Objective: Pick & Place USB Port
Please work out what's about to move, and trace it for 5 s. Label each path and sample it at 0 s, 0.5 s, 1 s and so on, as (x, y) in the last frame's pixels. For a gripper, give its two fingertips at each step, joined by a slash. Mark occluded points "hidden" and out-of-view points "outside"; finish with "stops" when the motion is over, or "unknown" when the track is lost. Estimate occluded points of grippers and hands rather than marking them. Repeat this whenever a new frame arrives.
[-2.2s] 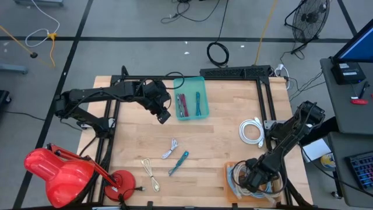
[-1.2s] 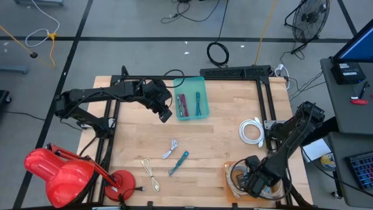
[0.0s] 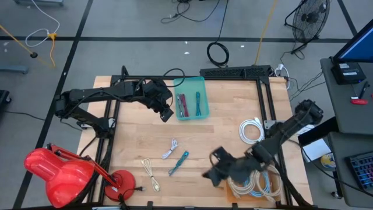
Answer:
robot's right gripper: (203, 176)/(203, 176) (215, 167)/(215, 167) (276, 184)/(277, 184) (278, 179)/(286, 177) (278, 182)/(287, 180) (276, 180)/(283, 178) (260, 177)/(267, 175) (265, 178)/(271, 177) (262, 184)/(265, 183) (265, 185)/(265, 185) (275, 184)/(275, 184)

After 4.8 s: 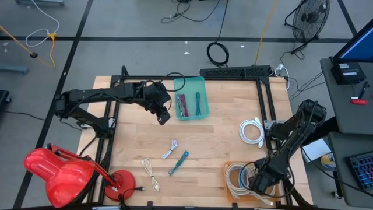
cream cable bundle: (150, 174) (150, 174) (150, 174) (150, 174) (150, 174) (150, 174) (150, 174) (151, 176) (152, 176) (154, 159) (176, 120)
robot's left gripper: (169, 114)/(169, 115) (169, 114)/(169, 115) (169, 113)/(169, 114) (171, 123)/(172, 124) (175, 157)/(175, 158) (156, 183)/(156, 183) (146, 176)/(150, 177) (146, 173)/(155, 175) (153, 175)/(154, 176) (151, 159)/(151, 159) (179, 112)/(179, 112)
robot's right gripper: (271, 186)/(271, 186) (279, 184)/(279, 184) (275, 180)/(275, 180) (243, 154)/(243, 154) (227, 137)/(227, 137) (219, 134)/(219, 134) (219, 135)/(219, 135) (218, 136)/(218, 136) stops

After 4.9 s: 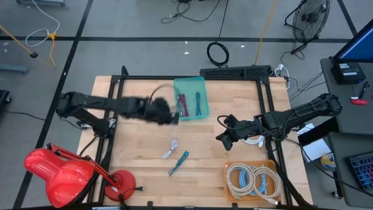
cream cable bundle: (174, 123) (186, 107) (189, 104) stops
robot's left gripper: (173, 121)/(173, 121) (188, 99)/(188, 99) (192, 103)/(192, 103) (188, 100)/(188, 100) (188, 102)/(188, 102) (189, 107)/(190, 107) (187, 102)/(191, 101) (188, 118)/(190, 119) (168, 155)/(170, 157) (166, 145)/(170, 152) (168, 147)/(172, 153)

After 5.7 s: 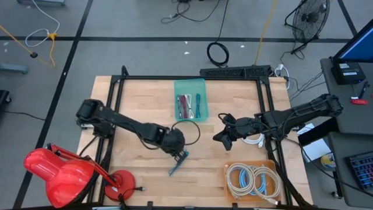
teal cable bundle: (179, 163) (179, 163) (179, 163) (179, 163) (179, 163) (179, 163) (179, 163) (179, 163) (180, 161) (185, 151) (189, 141)
robot's left gripper: (178, 152)/(178, 152) (192, 105)/(192, 105) (196, 108)/(196, 108) (196, 106)/(196, 106) (197, 102)/(201, 102) (200, 106)/(203, 107) (185, 139)/(187, 142) (173, 155)/(176, 158) (167, 161)/(170, 163) stops
robot's right gripper: (213, 138)/(213, 137) (212, 138)/(213, 137) (212, 138)/(213, 137) (212, 138)/(213, 137) (212, 138)/(213, 137) (213, 139)/(213, 138) (205, 152)/(205, 150) (189, 162)/(187, 156) (184, 162)/(181, 155) (185, 162)/(183, 155) (186, 159)/(186, 159)

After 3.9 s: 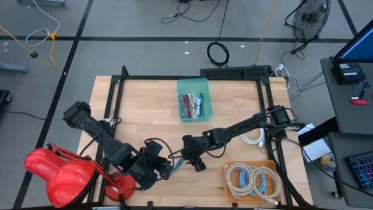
teal cable bundle: (179, 163) (184, 153) (188, 143) (193, 133) (202, 111) (202, 110) (201, 109) (202, 107) (203, 106) hidden hidden
robot's left gripper: (168, 160)/(171, 162) (165, 163)/(168, 165) (165, 162)/(168, 164) (158, 156)/(162, 158) (150, 146)/(154, 149) (146, 144)/(149, 147) (144, 146)/(148, 149) (144, 146)/(147, 150) (144, 146)/(147, 150) (145, 143)/(148, 147) (145, 141)/(149, 145)
robot's right gripper: (186, 163)/(183, 156) (184, 161)/(182, 155) (186, 160)/(186, 157) (192, 136)/(192, 135) (204, 104)/(205, 104) (205, 114)/(205, 114) (209, 109)/(209, 109) (205, 108)/(208, 107) (198, 108)/(202, 107) (182, 107)/(185, 106) (167, 129)/(168, 127)

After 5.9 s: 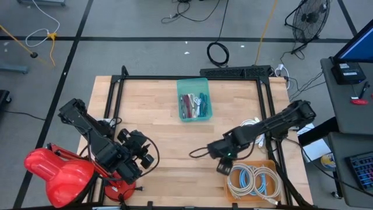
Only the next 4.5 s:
white coiled cable: (252, 132) (252, 132) (252, 132) (252, 133) (254, 137) (238, 138) (222, 117) (219, 85) (221, 78) (222, 74)
robot's left gripper: (146, 140)/(149, 144) (147, 139)/(150, 143) (147, 139)/(150, 143) (147, 140)/(150, 143) (147, 140)/(150, 143) (154, 138)/(157, 142) (154, 139)/(158, 143) (156, 126)/(160, 130) (178, 83)/(183, 87) (196, 86)/(200, 91)
robot's right gripper: (224, 169)/(225, 165) (246, 141)/(250, 138) (257, 142)/(262, 137) (250, 144)/(254, 137) (251, 147)/(255, 143) (224, 142)/(225, 142) (212, 108)/(213, 108) (221, 76)/(221, 76) (211, 70)/(211, 70) (228, 70)/(228, 70)

